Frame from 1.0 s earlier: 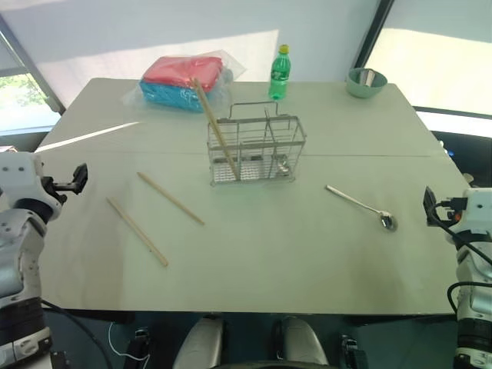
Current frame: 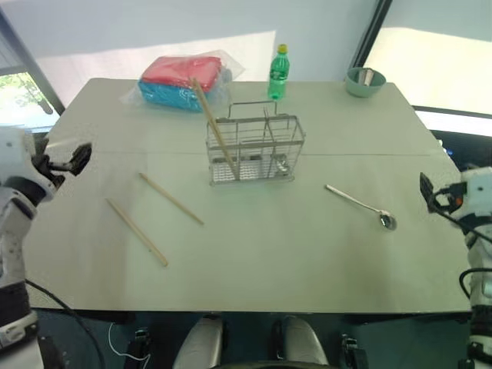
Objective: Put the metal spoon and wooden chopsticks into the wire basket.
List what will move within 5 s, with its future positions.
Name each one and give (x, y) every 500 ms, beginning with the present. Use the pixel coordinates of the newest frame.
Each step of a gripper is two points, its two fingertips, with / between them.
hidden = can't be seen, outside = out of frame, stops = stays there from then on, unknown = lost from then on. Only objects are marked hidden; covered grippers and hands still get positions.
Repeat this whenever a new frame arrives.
metal spoon: (363, 206) (363, 206) (363, 206) (361, 206) (357, 206) (362, 169) (291, 97) (271, 127) (278, 138) stops
left gripper: (48, 138)/(91, 143) (171, 144)/(192, 175) (204, 144)/(219, 181) (204, 143)/(220, 180) (204, 143)/(219, 181) (206, 140)/(221, 179) (203, 134)/(220, 172) (194, 127)/(213, 165) (161, 103)/(192, 128) (87, 144)/(123, 148) (86, 180)/(120, 177)
right gripper: (466, 169)/(421, 172) (387, 170)/(373, 200) (365, 185)/(360, 216) (362, 196)/(358, 217) (362, 203)/(360, 210) (368, 171)/(367, 174) (297, 106)/(294, 109) (279, 96)/(266, 106) (322, 38)/(293, 60) (307, 122)/(298, 161) (299, 155)/(294, 196)

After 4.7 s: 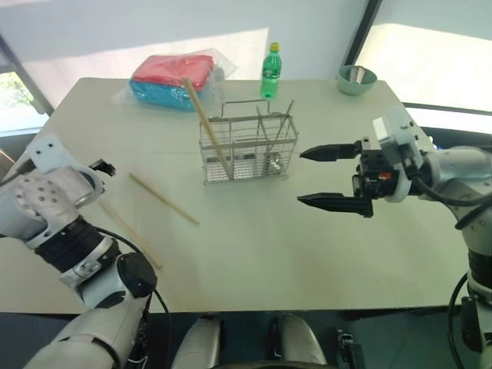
wooden chopstick: (134, 233) (134, 233) (133, 232) (114, 150) (129, 15) (183, 77) (222, 128) (220, 128) stops
wooden chopstick: (170, 198) (170, 198) (170, 198) (170, 198) (170, 198) (170, 198) (170, 198) (170, 198) (170, 198) (168, 203) (136, 91)
left gripper: (75, 168)/(111, 167) (93, 189)/(125, 184) (103, 201)/(124, 196) (101, 200)/(110, 198) outside outside (214, 42)/(247, 44) (174, 105)/(204, 102) (134, 168)/(161, 160) (145, 179)/(156, 176) outside
right gripper: (299, 155)/(297, 198) (299, 154)/(292, 195) (299, 156)/(291, 196) (302, 159)/(294, 198) (304, 160)/(293, 197) (311, 157)/(296, 192) (317, 150)/(300, 183) (309, 151)/(293, 184) (301, 152)/(285, 184) stops

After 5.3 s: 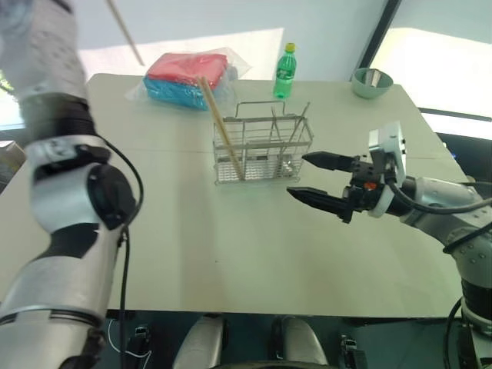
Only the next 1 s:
wooden chopstick: (111, 5) (213, 68) (231, 126)
left gripper: outside (211, 0)/(217, 0) (209, 49)/(244, 50)

